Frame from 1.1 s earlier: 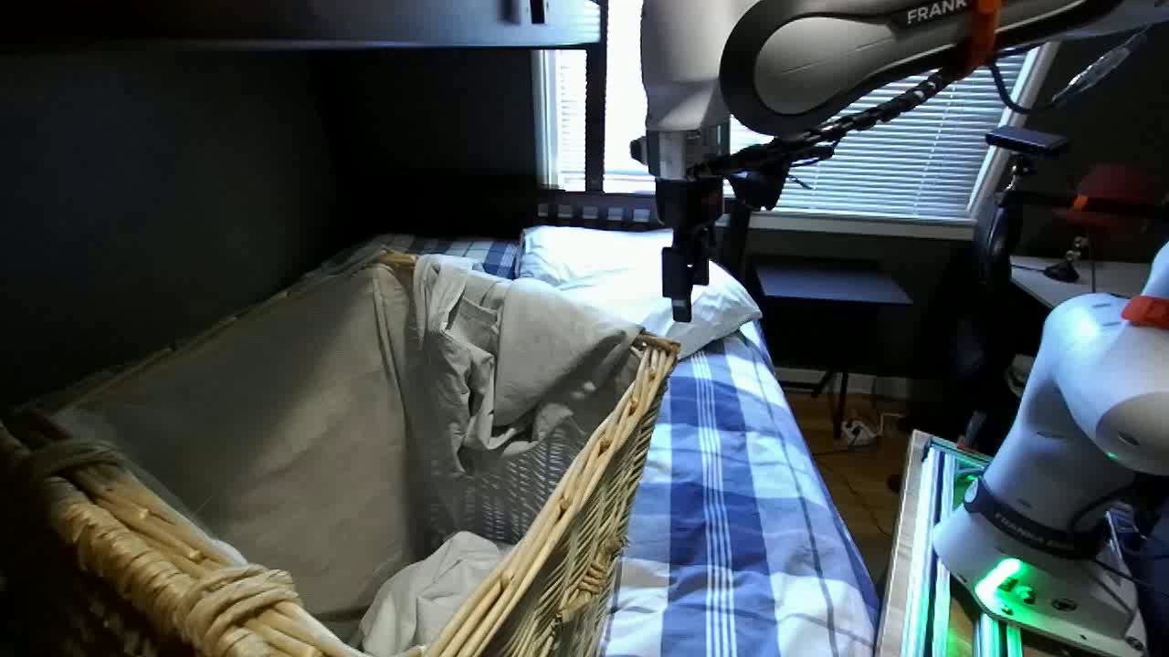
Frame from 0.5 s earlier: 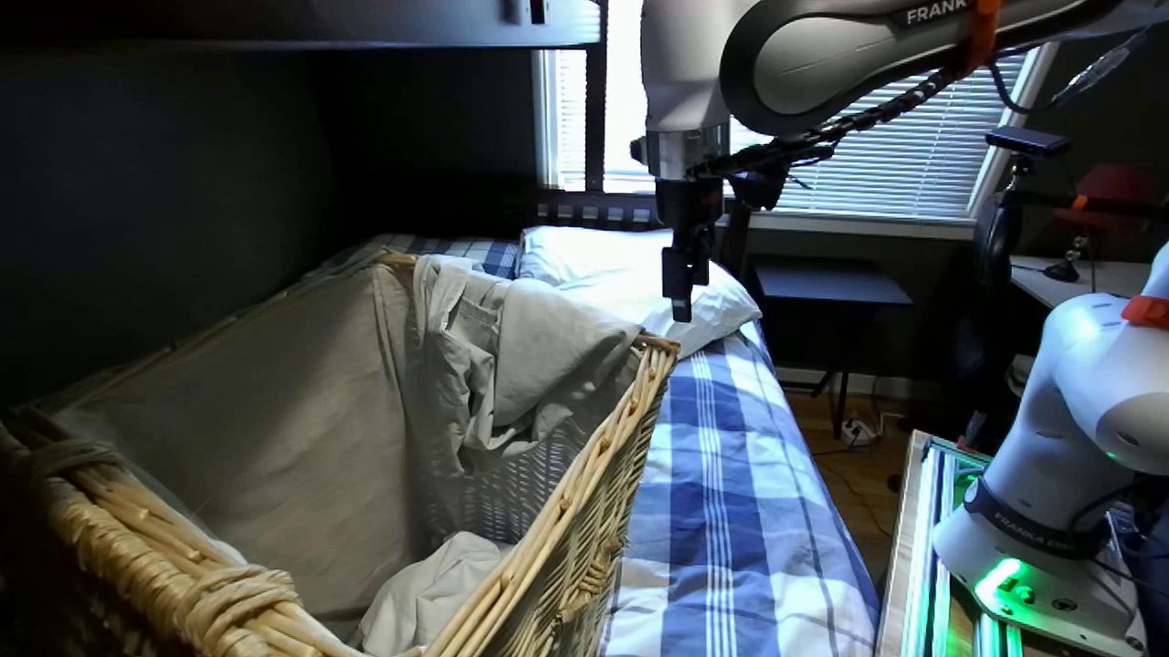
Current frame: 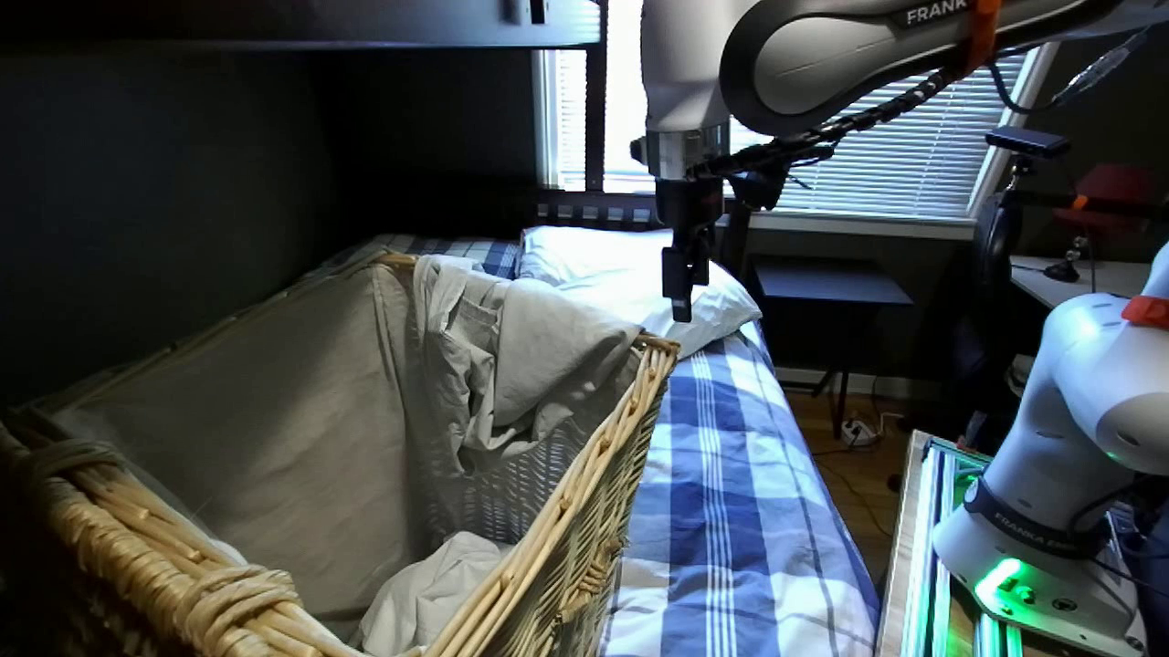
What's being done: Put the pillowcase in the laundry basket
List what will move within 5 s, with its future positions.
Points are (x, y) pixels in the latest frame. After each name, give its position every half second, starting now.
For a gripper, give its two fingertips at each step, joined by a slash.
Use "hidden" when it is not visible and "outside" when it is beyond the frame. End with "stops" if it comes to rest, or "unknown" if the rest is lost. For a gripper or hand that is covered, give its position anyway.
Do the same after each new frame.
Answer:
light grey pillowcase: (515, 358) (515, 358) (515, 358) (515, 358) (515, 358) (515, 358) (515, 358) (515, 358) (515, 358) (512, 349) (491, 331)
gripper: (700, 284)/(683, 318) (700, 284)/(683, 318) (655, 295)/(654, 327) (594, 294)/(610, 319) (568, 298)/(590, 321) (551, 306)/(577, 326) (501, 319)/(540, 338) (477, 329)/(528, 348) (491, 353)/(516, 359) (501, 314)/(502, 315) (502, 222)/(504, 222)

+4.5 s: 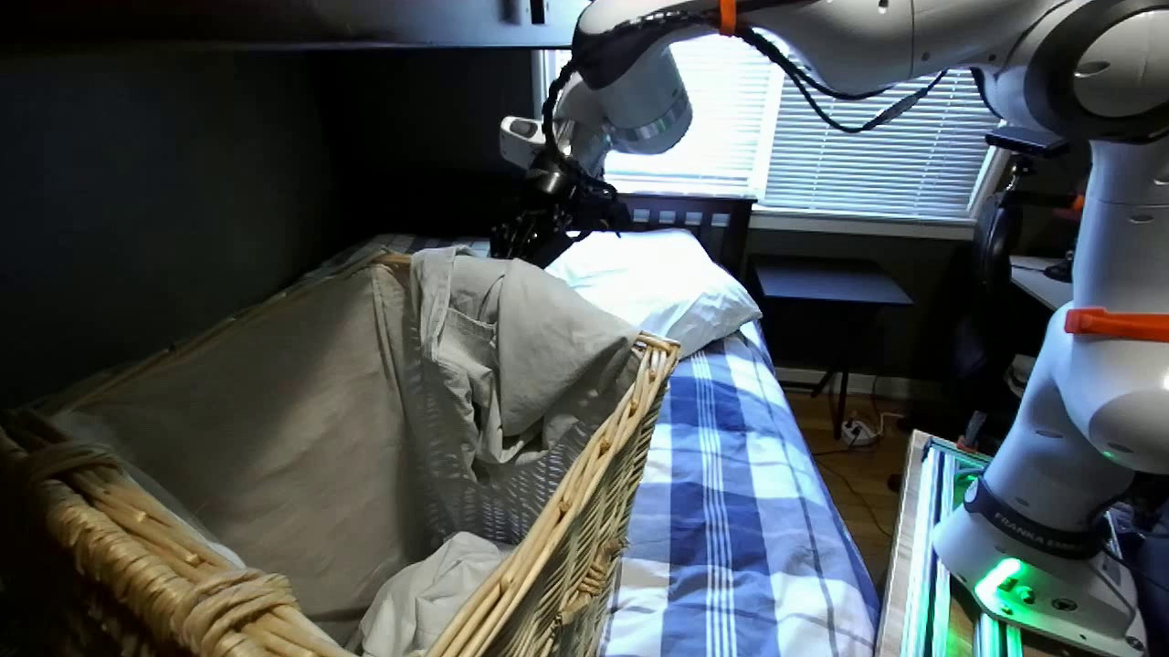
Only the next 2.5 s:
light grey pillowcase: (511, 349) (490, 329) (468, 310) (426, 428) (415, 509) (419, 573)
gripper: (501, 308)/(502, 309) (501, 216)/(503, 216) (467, 199)/(470, 199) (394, 261)/(401, 263) (426, 267)/(460, 275) (528, 190)/(568, 189)

